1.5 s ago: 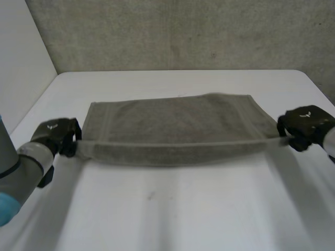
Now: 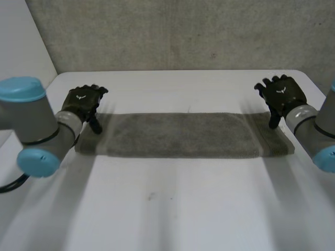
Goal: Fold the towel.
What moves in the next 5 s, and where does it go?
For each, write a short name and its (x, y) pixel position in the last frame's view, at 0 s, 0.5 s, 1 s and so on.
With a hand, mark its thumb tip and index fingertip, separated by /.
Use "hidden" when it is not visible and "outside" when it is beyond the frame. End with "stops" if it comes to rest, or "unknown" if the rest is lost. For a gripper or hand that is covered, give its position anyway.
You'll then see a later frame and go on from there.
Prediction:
gray towel: (185, 135) (185, 135) (206, 138) (220, 142) (193, 143) (189, 145) (185, 147) (183, 148) (183, 148) (178, 151) (179, 149)
left robot hand: (99, 132)/(107, 92) (94, 152)/(99, 105) (93, 150)/(97, 102) (92, 149)/(97, 100) (93, 149)/(97, 99) (95, 150)/(99, 99) (97, 150)/(102, 100) (115, 133)/(123, 79) (159, 155)/(163, 112) (142, 148)/(142, 100) (119, 105)/(117, 45)
right robot hand: (272, 127)/(256, 87) (280, 158)/(269, 138) (283, 154)/(274, 142) outside (159, 129)/(154, 121) (162, 134)/(157, 125) (165, 140)/(159, 128) (199, 144)/(183, 103) (211, 151)/(198, 106) (215, 138)/(202, 91) (236, 92)/(230, 33)

